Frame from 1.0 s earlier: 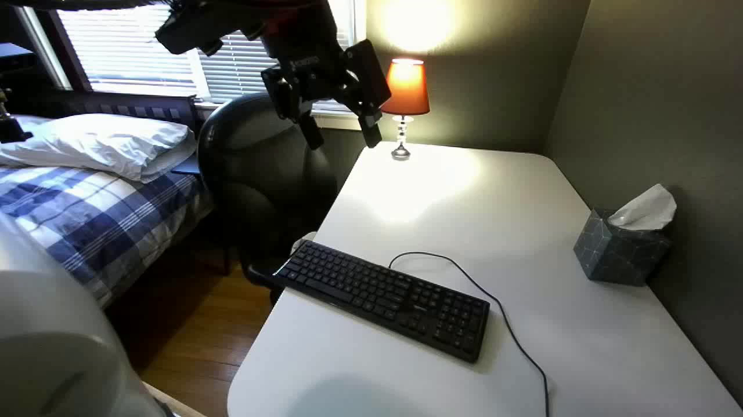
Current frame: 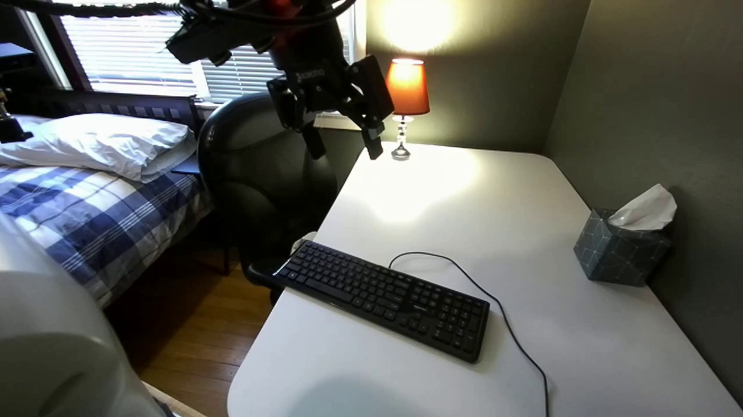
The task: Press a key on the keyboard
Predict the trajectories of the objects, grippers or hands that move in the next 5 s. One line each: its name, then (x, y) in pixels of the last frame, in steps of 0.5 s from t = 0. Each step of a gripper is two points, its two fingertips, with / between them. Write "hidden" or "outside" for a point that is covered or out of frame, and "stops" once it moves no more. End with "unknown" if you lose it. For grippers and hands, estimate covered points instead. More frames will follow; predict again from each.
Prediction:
gripper: (379, 158)/(325, 158) (414, 202)/(363, 194) (441, 247)/(393, 234) (457, 274)/(409, 259) (463, 295)/(417, 277) (462, 312)/(432, 300) (454, 310)/(439, 304) (441, 302)/(441, 302) (441, 302)/(440, 301) (443, 304)/(443, 304) (445, 308)/(444, 308)

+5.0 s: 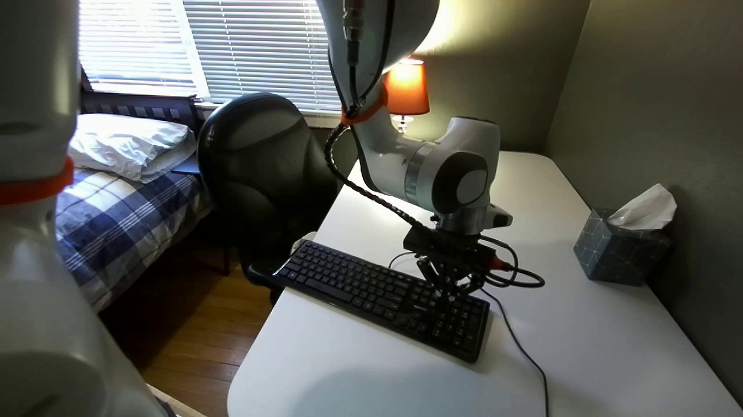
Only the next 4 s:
gripper: (445, 308)/(444, 308) (445, 309)/(445, 309) (445, 309)/(445, 309) (446, 309)/(445, 309) (449, 305)/(448, 305) (462, 299)/(443, 292) (478, 295)/(435, 279) (482, 296)/(436, 278) (488, 298)/(441, 279)

